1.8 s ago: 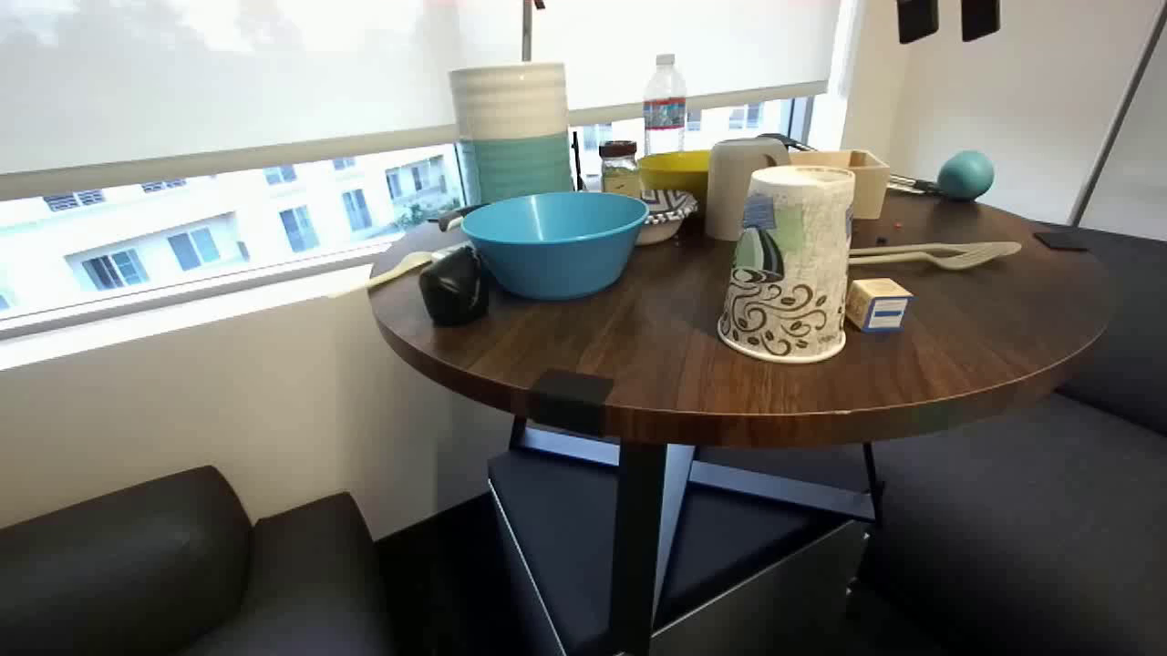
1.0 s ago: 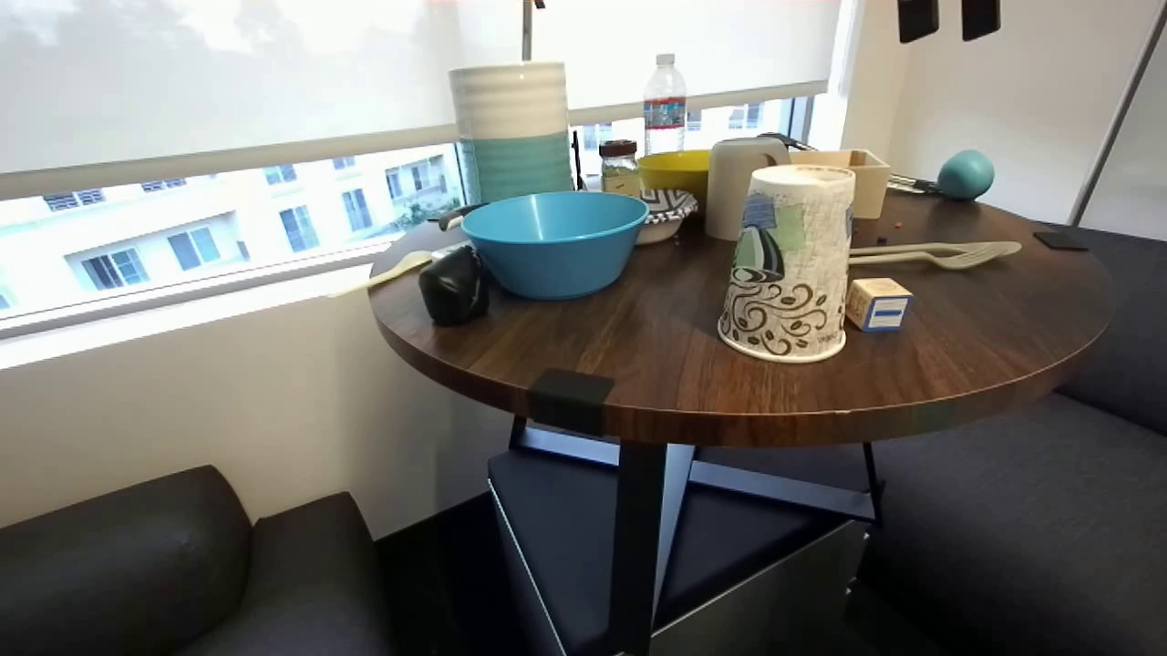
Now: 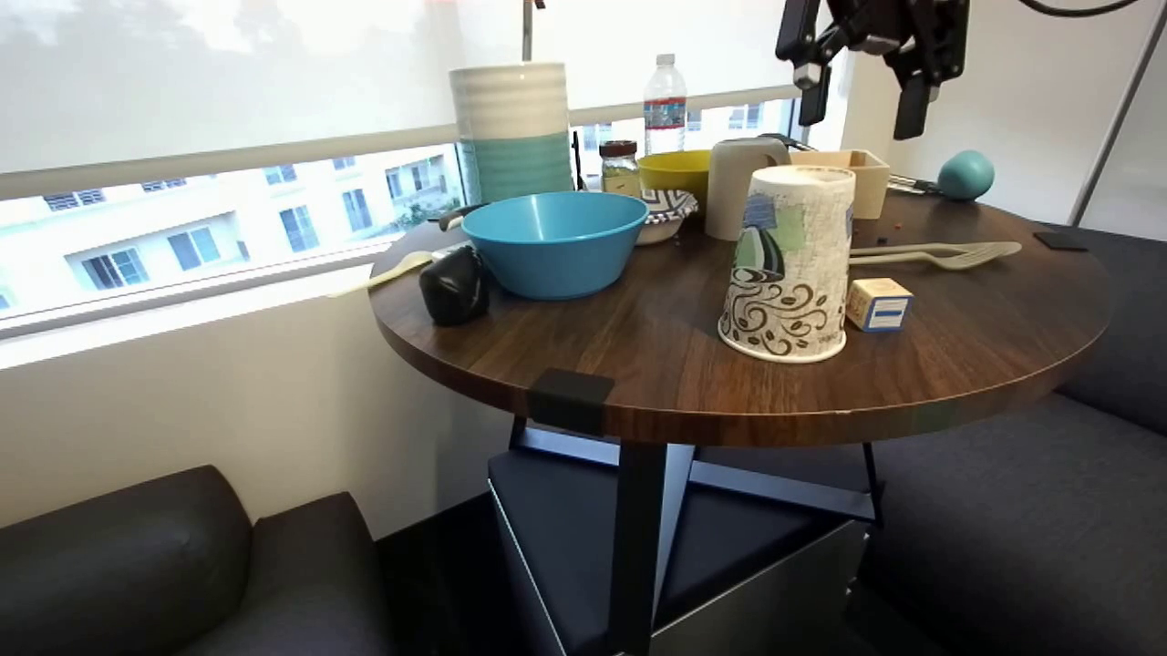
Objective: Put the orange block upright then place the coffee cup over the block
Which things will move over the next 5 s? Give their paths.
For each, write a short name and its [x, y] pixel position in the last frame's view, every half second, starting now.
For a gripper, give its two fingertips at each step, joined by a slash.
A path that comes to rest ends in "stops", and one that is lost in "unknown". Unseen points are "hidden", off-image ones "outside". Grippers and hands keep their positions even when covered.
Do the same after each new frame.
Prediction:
orange block: hidden hidden hidden hidden hidden hidden hidden hidden [731, 208] [718, 210] [705, 215]
gripper: [905, 139]/[816, 129] [869, 191]/[770, 176] [854, 216]/[754, 200] [848, 241]/[750, 227] [832, 259]/[742, 242] [795, 263]/[755, 253] [790, 259]/[757, 250] [801, 216]/[767, 211] [759, 191]/[727, 185] [722, 189]/[695, 183] [704, 190]/[680, 186]

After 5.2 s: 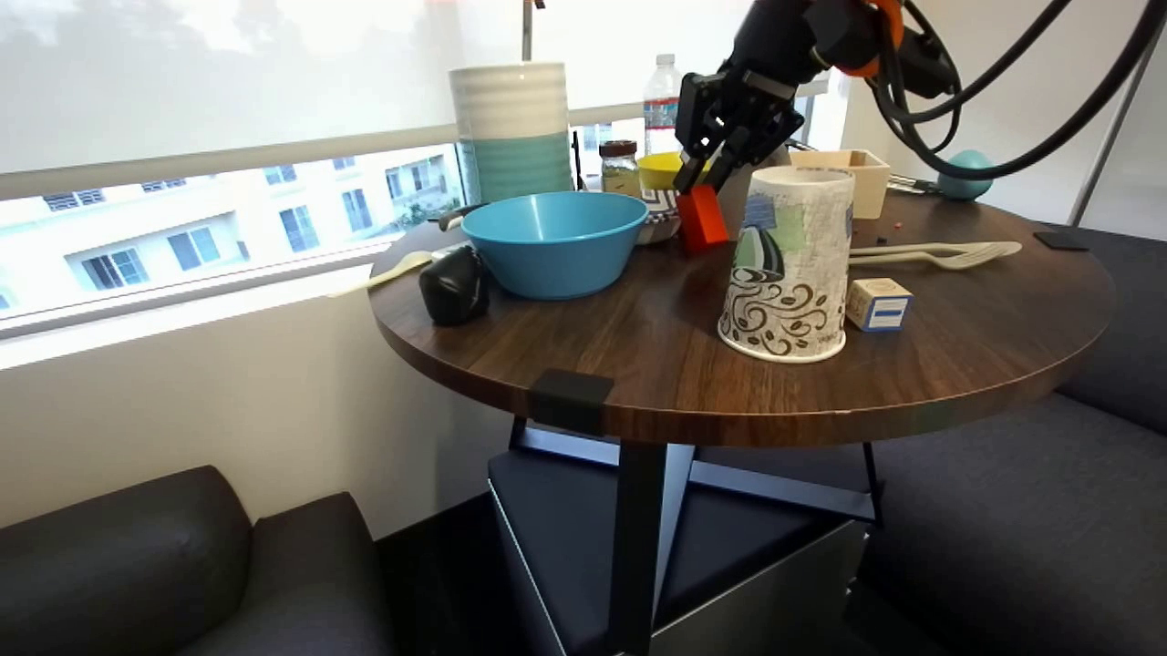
orange block: [702, 217] [692, 217] [682, 215] [693, 219] [696, 223] [708, 228] [723, 234] [733, 238] [740, 239] stops
gripper: [703, 193]/[680, 189] [693, 190]/[672, 186] [682, 188]/[662, 183] [693, 193]/[674, 187] [695, 198]/[677, 193] [697, 195]/[684, 192] [722, 207]/[712, 206] [731, 207]/[723, 207] [748, 215]/[735, 219] [750, 153]/[731, 157] [761, 89]/[736, 62]

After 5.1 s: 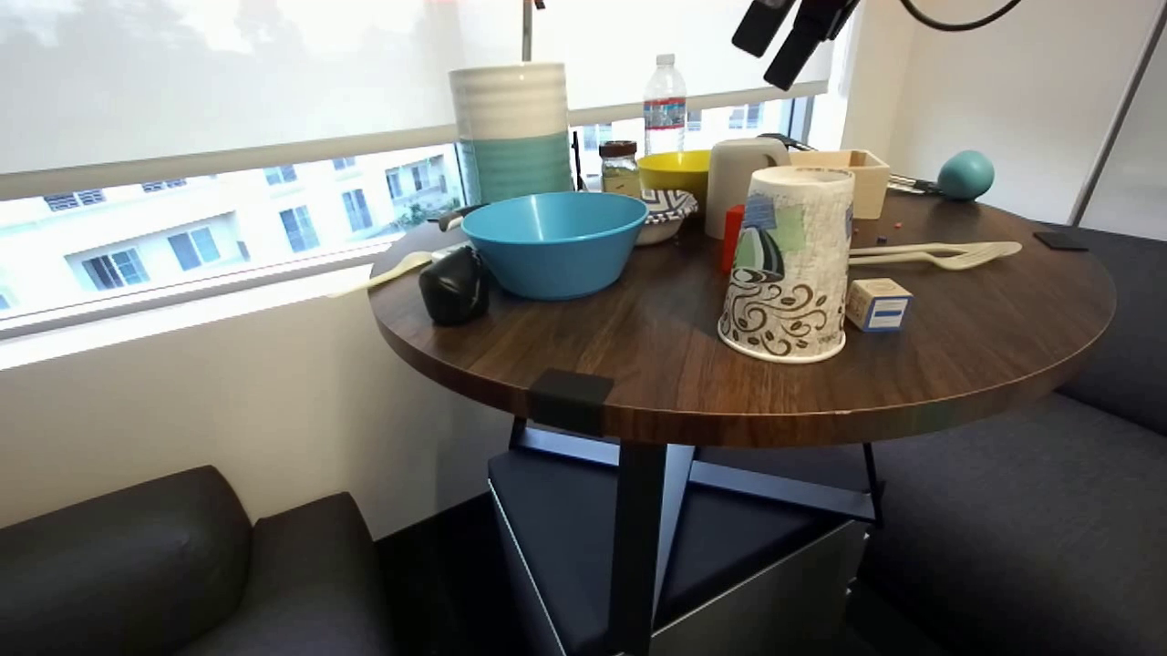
patterned paper coffee cup: [790, 266] [790, 266] [790, 266] [776, 263] [735, 208] [712, 174] [689, 141] [683, 136] [690, 133] [732, 118] [774, 108]
gripper: [774, 84]/[747, 54] [793, 138]/[769, 135] [789, 166]/[769, 181] [776, 193]/[760, 206] [732, 141]/[709, 150] [716, 83]/[685, 92] [698, 72]/[659, 80] [703, 67]/[657, 77] [698, 70]/[650, 78] [769, 38]/[722, 50] [790, 44]/[745, 53]

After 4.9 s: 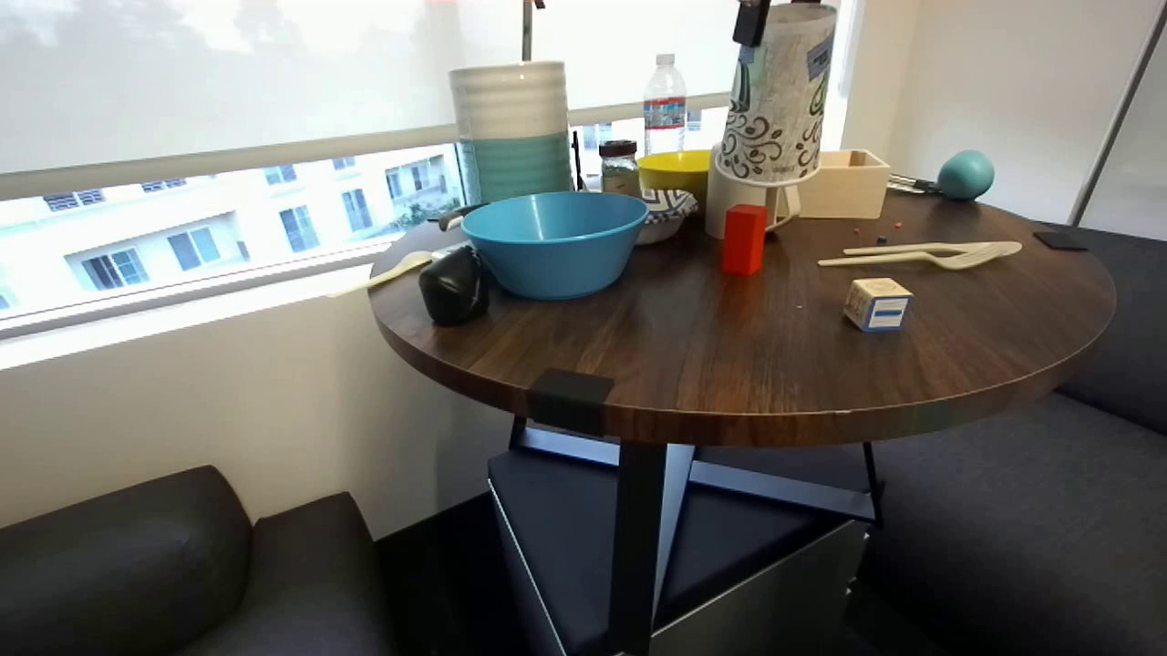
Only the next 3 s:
patterned paper coffee cup: [777, 98] [767, 136] [755, 173] [750, 210] stops
gripper: [794, 30]/[748, 40] [786, 71]/[743, 77] [772, 112]/[732, 119] [760, 157]/[724, 167] [766, 152]/[726, 165] [802, 73]/[763, 86] outside

